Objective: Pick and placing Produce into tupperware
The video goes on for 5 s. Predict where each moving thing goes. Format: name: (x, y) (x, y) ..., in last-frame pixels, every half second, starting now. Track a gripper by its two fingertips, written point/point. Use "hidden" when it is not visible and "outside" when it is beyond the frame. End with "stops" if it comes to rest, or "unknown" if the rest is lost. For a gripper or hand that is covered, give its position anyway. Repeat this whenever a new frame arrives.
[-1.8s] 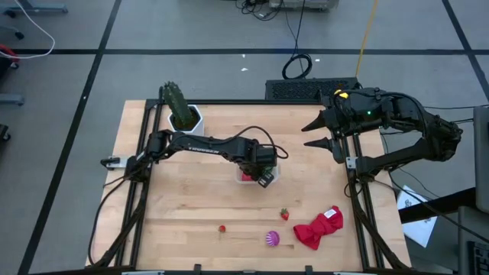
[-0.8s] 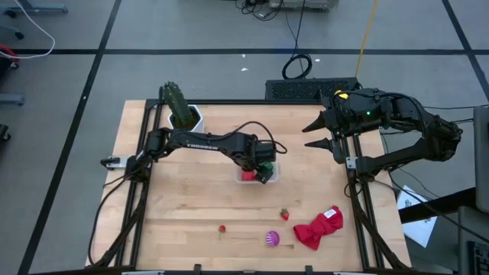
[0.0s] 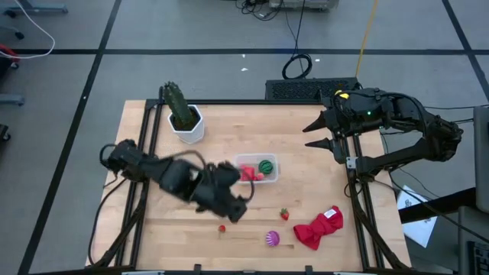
robot's left gripper: (235, 182)/(247, 199) (236, 224)/(245, 244) (219, 220)/(232, 234) (217, 232)/(229, 241) (216, 229)/(228, 237) (218, 224)/(228, 233) (219, 226)/(226, 233) (221, 227)/(225, 231) (215, 222)/(219, 226) (219, 182)/(224, 185) (252, 157)/(257, 160)

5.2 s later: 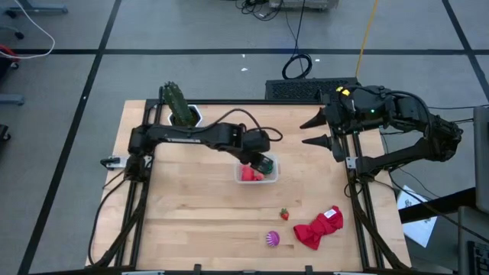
robot's left gripper: (255, 160)/(260, 163) (254, 166)/(259, 168) (252, 169)/(257, 171) (252, 168)/(257, 170) (254, 166)/(259, 168) (251, 162)/(261, 166) (237, 144)/(247, 151) (204, 168)/(216, 175) (197, 168)/(208, 175) (192, 172)/(201, 183) (192, 173)/(200, 187)
robot's right gripper: (302, 141)/(300, 129) (302, 141)/(300, 128) (303, 142)/(301, 130) (303, 142)/(301, 130) (304, 143)/(302, 131) (304, 143)/(302, 131) (307, 152)/(304, 139) (302, 193)/(298, 183) (295, 200)/(295, 191) (296, 200)/(301, 192) (285, 213)/(292, 208)

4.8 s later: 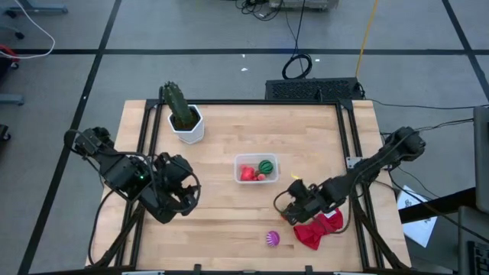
robot's right gripper: (289, 209)/(295, 203) (286, 216)/(292, 210) (285, 216)/(292, 210) (284, 215)/(292, 210) (284, 219)/(291, 214) (284, 219)/(291, 214) (284, 219)/(291, 214) (284, 219)/(291, 214) (286, 218)/(290, 214) (283, 215)/(288, 211) (267, 208)/(270, 205)

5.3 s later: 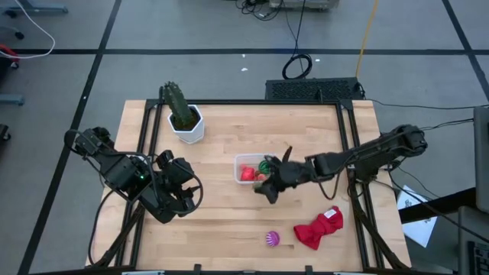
large strawberry with green leaves: (258, 186) (259, 166) (261, 165) (259, 173) stops
robot's left gripper: (193, 173)/(199, 187) (193, 172)/(200, 186) (194, 169)/(202, 182) (194, 169)/(202, 182) (194, 170)/(201, 182) (194, 170)/(201, 182) (194, 170)/(201, 183) (194, 170)/(201, 183) (194, 170)/(201, 183) (207, 172)/(213, 186) (248, 212)/(252, 227)
robot's right gripper: (256, 192)/(258, 189) (261, 164)/(264, 158) (262, 168)/(264, 162) (263, 177)/(265, 171) (260, 176)/(261, 170) (261, 176)/(262, 170) (263, 177)/(264, 170) (262, 176)/(264, 166) (251, 171)/(251, 160) (270, 179)/(266, 165) (273, 180)/(270, 166)

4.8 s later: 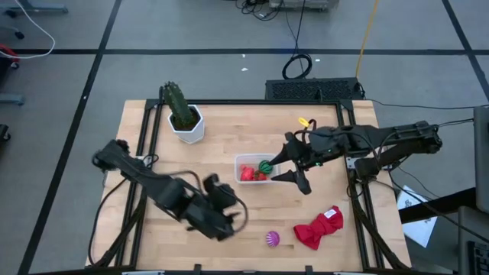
robot's left gripper: (235, 197)/(239, 212) (266, 232)/(270, 247) (268, 233)/(275, 245) (270, 234)/(277, 247) (272, 228)/(279, 248) (269, 225)/(276, 247) (268, 225)/(275, 247) (269, 221)/(276, 244) (270, 223)/(275, 245) (272, 224)/(277, 246) (273, 224)/(278, 246)
robot's right gripper: (272, 178)/(269, 165) (274, 172)/(270, 157) (293, 160)/(287, 144) (305, 172)/(298, 157) stops

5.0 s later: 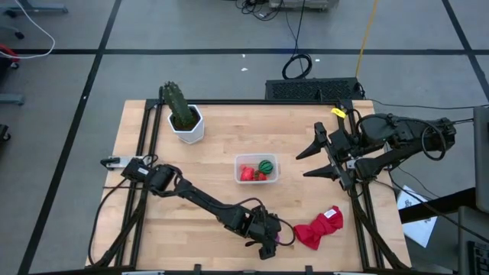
robot's left gripper: (273, 224)/(278, 246) (272, 225)/(276, 246) (271, 223)/(276, 244) (271, 222)/(276, 243) (274, 222)/(278, 238) (275, 223)/(279, 235) (274, 222)/(278, 235) (267, 209)/(271, 222) (255, 178)/(260, 191) (247, 163)/(252, 175) (246, 164)/(252, 175)

